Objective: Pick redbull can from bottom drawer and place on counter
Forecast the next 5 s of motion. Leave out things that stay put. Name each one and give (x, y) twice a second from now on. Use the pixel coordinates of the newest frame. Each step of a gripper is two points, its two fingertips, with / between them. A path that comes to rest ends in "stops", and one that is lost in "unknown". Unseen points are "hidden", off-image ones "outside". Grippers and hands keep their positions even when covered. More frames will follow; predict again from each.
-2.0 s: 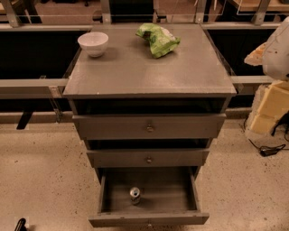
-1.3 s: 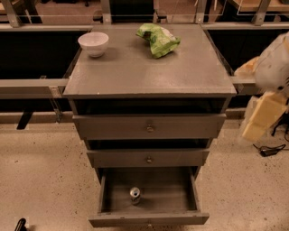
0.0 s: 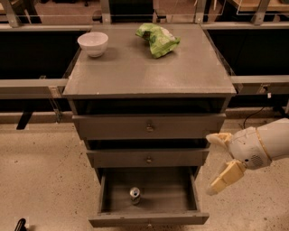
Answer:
robot gripper: (207, 137)/(209, 193) (201, 147)/(201, 197) (193, 162)/(187, 208) (189, 168)/(185, 213) (183, 169)/(179, 215) (175, 168)/(172, 216) (167, 166)/(165, 217) (159, 169)/(156, 215) (152, 173)/(147, 216) (148, 176)/(141, 216) (145, 178)/(138, 214)

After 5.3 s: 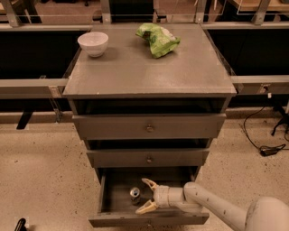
Red Bull can: (135, 196) (135, 196) (135, 196) (135, 196) (135, 196) (135, 196) (135, 196) (139, 193) (143, 190) (157, 186) (168, 180)
robot gripper: (143, 179)/(136, 212) (139, 182)/(134, 206) (137, 180)/(132, 204) (135, 178)/(131, 204) (134, 177)/(130, 204) (132, 183)/(130, 199) (131, 185)/(130, 197) (136, 182)/(134, 194) (141, 179)/(139, 191) (155, 174)/(155, 186) (166, 166)/(166, 180)

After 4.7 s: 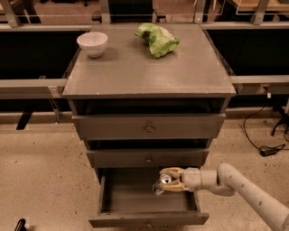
Red Bull can: (162, 185) (175, 174) (197, 155) (211, 135) (216, 124) (217, 107) (217, 86) (215, 67) (214, 60) (212, 55) (209, 55)
robot gripper: (160, 172)/(160, 185) (172, 160)/(173, 173) (192, 140)/(193, 154) (206, 120)/(207, 134) (210, 108)/(211, 122) (213, 89)/(216, 103) (214, 65)/(218, 79) (213, 45)/(215, 58) (212, 36)/(211, 48) (210, 31)/(208, 41) (207, 32)/(205, 41)

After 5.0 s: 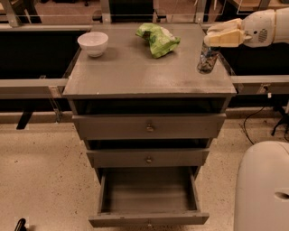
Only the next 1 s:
Red Bull can: (209, 55) (209, 60) (209, 66)
robot gripper: (207, 32)/(205, 41) (207, 35)/(203, 51) (214, 32)/(207, 63)

